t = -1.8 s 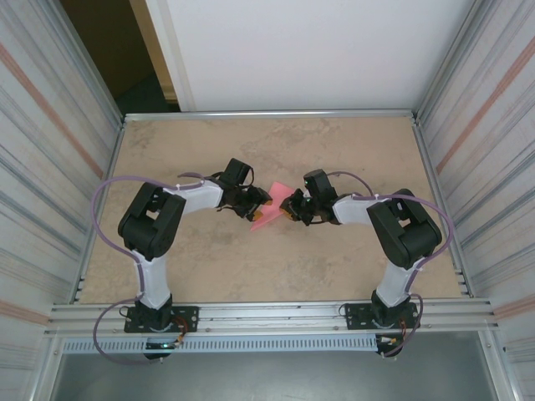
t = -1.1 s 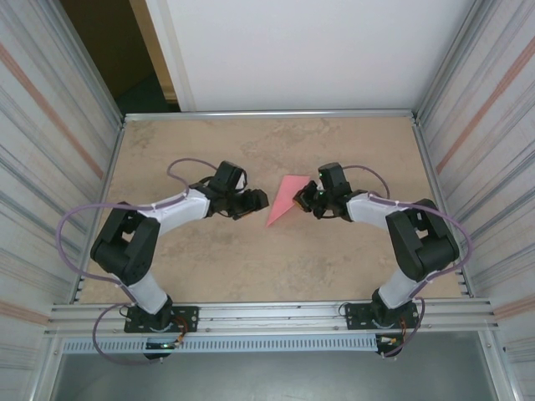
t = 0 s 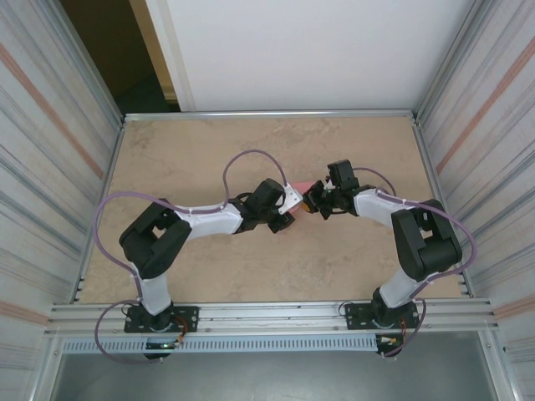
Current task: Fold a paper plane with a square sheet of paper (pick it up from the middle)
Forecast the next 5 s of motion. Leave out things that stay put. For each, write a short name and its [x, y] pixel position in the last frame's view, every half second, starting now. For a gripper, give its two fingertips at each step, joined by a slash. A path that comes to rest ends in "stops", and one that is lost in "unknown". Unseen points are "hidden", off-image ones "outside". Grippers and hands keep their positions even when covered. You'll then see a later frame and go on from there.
pink folded paper: [295, 200] [299, 205] [303, 209] [307, 211] [309, 212] [307, 212] stops
robot's left gripper: [285, 209]/[291, 218] [287, 212]/[289, 215] [291, 218]/[291, 219] [295, 225]/[295, 225] [298, 218]/[299, 218] [302, 221]/[303, 221] [300, 218]/[301, 218] [300, 220]/[301, 220] [299, 221]/[301, 221] [296, 216]/[302, 216] [293, 223]/[300, 223]
robot's right gripper: [299, 202]/[299, 203] [297, 199]/[301, 207] [315, 189]/[324, 205] [326, 194]/[336, 209] [327, 200]/[338, 212] [316, 207]/[328, 217] [311, 208]/[323, 216] [306, 204]/[319, 211] stops

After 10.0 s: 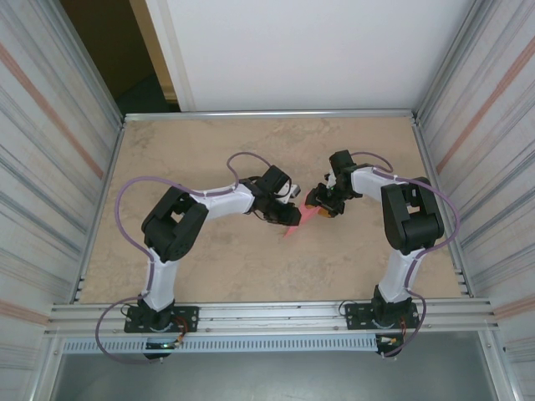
robot's right gripper: [307, 208]/[318, 214] [307, 208]/[318, 214] [307, 207]/[318, 213] [307, 201]/[318, 206] [300, 211]/[302, 212] stops

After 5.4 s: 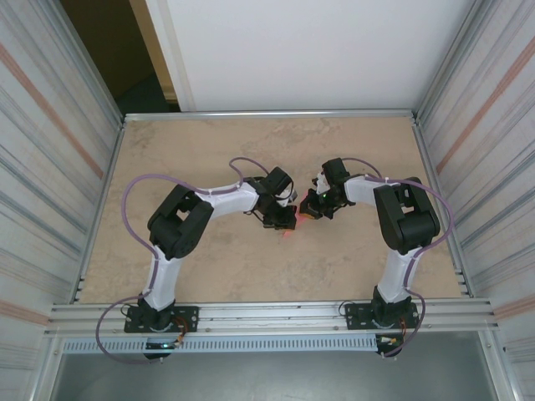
pink folded paper: [302, 213] [301, 213] [300, 213] [294, 217] [292, 219] [293, 217] stops
robot's left gripper: [293, 230]/[293, 229] [292, 231]/[292, 231] [279, 243]/[279, 243] [284, 227]/[285, 227] [285, 231]/[286, 231] [284, 232]/[285, 232] [284, 232]/[285, 232] [293, 221]/[293, 221] [290, 225]/[291, 225] stops
robot's right gripper: [299, 213]/[301, 214] [299, 213]/[301, 214] [298, 214]/[299, 215] [290, 218]/[291, 219] [288, 219]/[290, 219] [296, 210]/[297, 210] [301, 212]/[302, 212] [301, 212]/[302, 212] [299, 208]/[299, 209] [299, 214]/[300, 214] [323, 193]/[324, 193]

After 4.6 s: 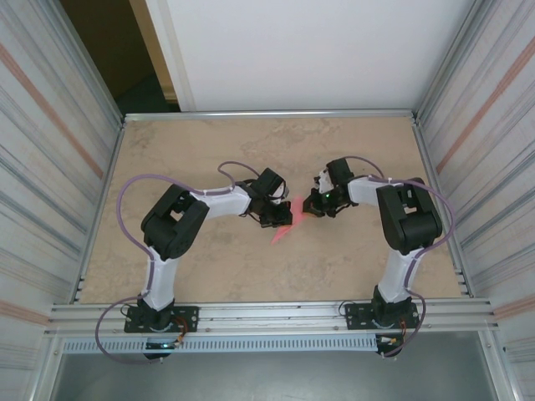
robot's left gripper: [290, 225]/[290, 225] [289, 226]/[289, 226] [288, 226]/[289, 226] [291, 224]/[292, 224] [296, 225]/[296, 225] [294, 229]/[294, 229] [280, 241]/[282, 241] [242, 211]/[251, 208] [194, 202]/[218, 195] [185, 203]/[212, 197] [184, 204]/[212, 198]
robot's right gripper: [303, 211]/[303, 211] [322, 189]/[323, 189] [297, 206]/[297, 206] [299, 214]/[300, 214] [299, 214]/[300, 215] [299, 215]/[300, 215] [298, 215]/[298, 215] [295, 197]/[304, 201] [285, 204]/[301, 211] [285, 208]/[301, 216] [292, 212]/[305, 219]

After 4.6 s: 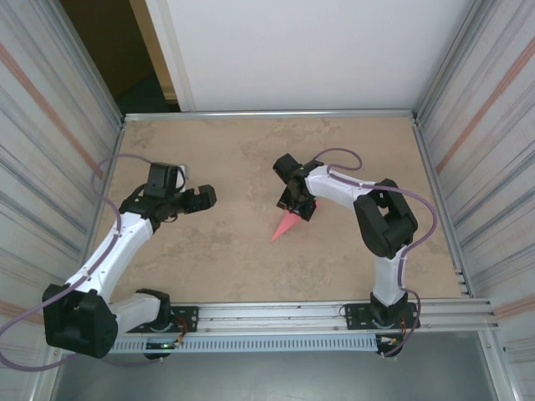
pink folded paper: [297, 213] [295, 214] [294, 216] [290, 214] [271, 204] [252, 201] [261, 206] [266, 209] [266, 208] stops
robot's left gripper: [184, 202]/[211, 197] [185, 204]/[212, 198] [186, 205]/[213, 199] [186, 205]/[213, 199] [179, 216]/[201, 201] [198, 214]/[215, 200] [235, 218]/[246, 210] [251, 206]/[257, 202] [253, 209]/[255, 207] stops
robot's right gripper: [286, 208]/[302, 216] [293, 212]/[305, 218] [297, 213]/[303, 217] [303, 215]/[303, 215] [266, 188]/[267, 188] [260, 199]/[260, 199] [272, 204]/[272, 204] [273, 205]/[274, 205] [274, 205]/[274, 205] [280, 201]/[281, 201] [288, 205]/[288, 206]

